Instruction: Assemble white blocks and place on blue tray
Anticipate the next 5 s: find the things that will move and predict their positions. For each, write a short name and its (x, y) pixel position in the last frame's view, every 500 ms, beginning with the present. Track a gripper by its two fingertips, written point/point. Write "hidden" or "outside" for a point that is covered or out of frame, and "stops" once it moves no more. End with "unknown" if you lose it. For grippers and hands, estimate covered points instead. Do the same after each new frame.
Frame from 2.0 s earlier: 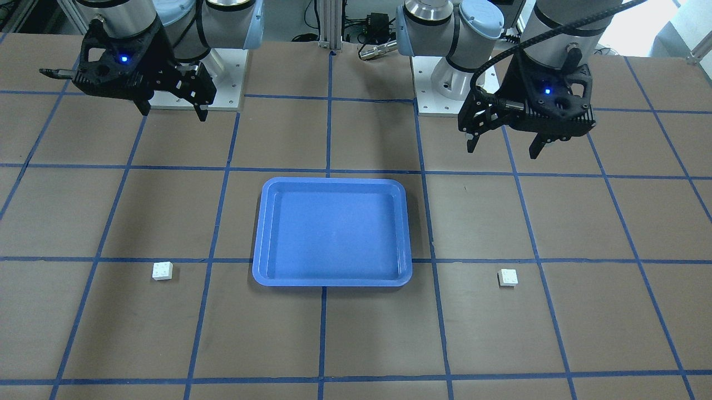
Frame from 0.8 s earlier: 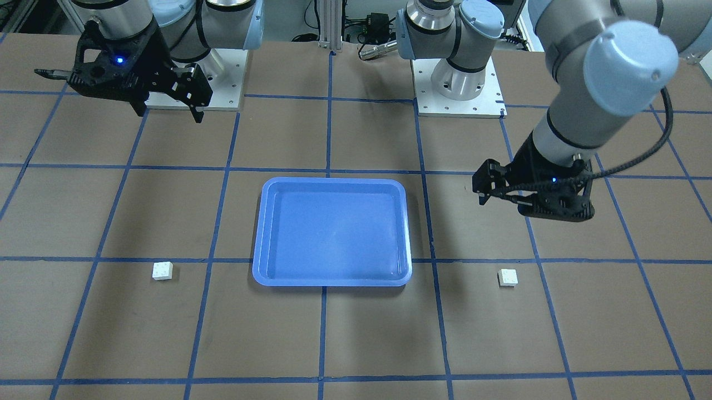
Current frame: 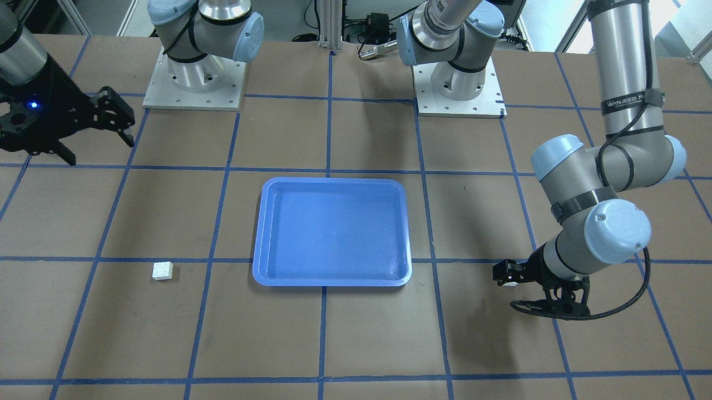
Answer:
small white block: (162, 270) (162, 270) (162, 270) (162, 270) (162, 270) (162, 270) (162, 270) (162, 270) (162, 270) (168, 268) (193, 261)
small white block: (507, 277) (507, 277) (507, 277) (500, 275) (455, 266) (411, 256) (382, 250) hidden hidden hidden hidden
robot's left gripper: (543, 284)/(502, 279) (532, 285)/(493, 279) (526, 283)/(492, 277) (516, 281)/(499, 278) (513, 281)/(497, 280) (463, 271)/(447, 270) (374, 245)/(358, 246) (340, 236)/(325, 237) (340, 234)/(325, 234) (347, 232)/(322, 233) (365, 239)/(330, 242)
robot's right gripper: (132, 145)/(79, 161) (105, 177)/(62, 212) (101, 211)/(74, 254) (114, 237)/(99, 280) (134, 246)/(127, 287) (151, 248)/(147, 288) (159, 250)/(155, 288) (162, 252)/(158, 287) (164, 256)/(161, 283) (164, 262)/(162, 278) (168, 260)/(166, 276)

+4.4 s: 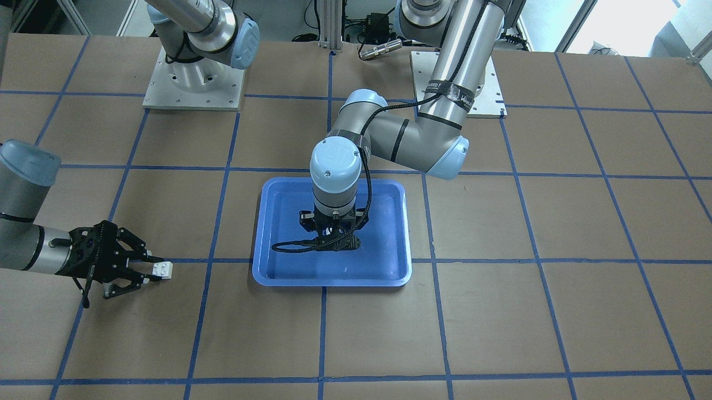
small white block: (162, 270) (188, 263) (213, 256) (246, 248) (287, 239) (302, 234) (309, 230) (313, 229) (316, 229) stops
robot's left gripper: (344, 232)/(325, 233) (360, 237)/(326, 239) (377, 240)/(343, 243) (370, 234)/(356, 235) (358, 234)/(358, 234) (350, 235)/(349, 235) stops
robot's right gripper: (164, 262)/(162, 278) (165, 262)/(164, 277) (195, 252)/(193, 268) (254, 236)/(254, 252) (294, 230)/(294, 245) (305, 224)/(305, 239) (311, 221)/(310, 235) (315, 219)/(314, 233) (319, 219)/(318, 233) (323, 218)/(322, 232) (323, 208)/(317, 239)

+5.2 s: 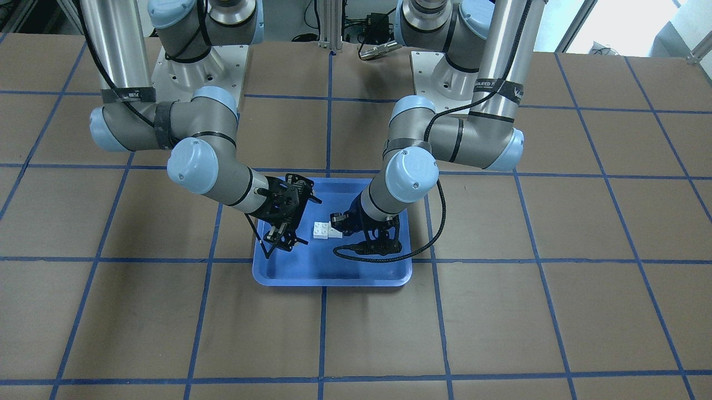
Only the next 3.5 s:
robot's left gripper: (347, 231)/(347, 231) (344, 230)/(344, 230) (343, 230)/(342, 230) (342, 233)/(342, 233) (364, 245)/(364, 245) (434, 236)/(433, 236) (499, 174)/(479, 172) (529, 153)/(471, 150)
robot's right gripper: (320, 203)/(309, 239) (291, 199)/(260, 231) (229, 189)/(182, 206) (203, 146)/(151, 146) (193, 140)/(139, 137) (180, 141)/(125, 131) (178, 135)/(124, 123) (176, 123)/(122, 112)

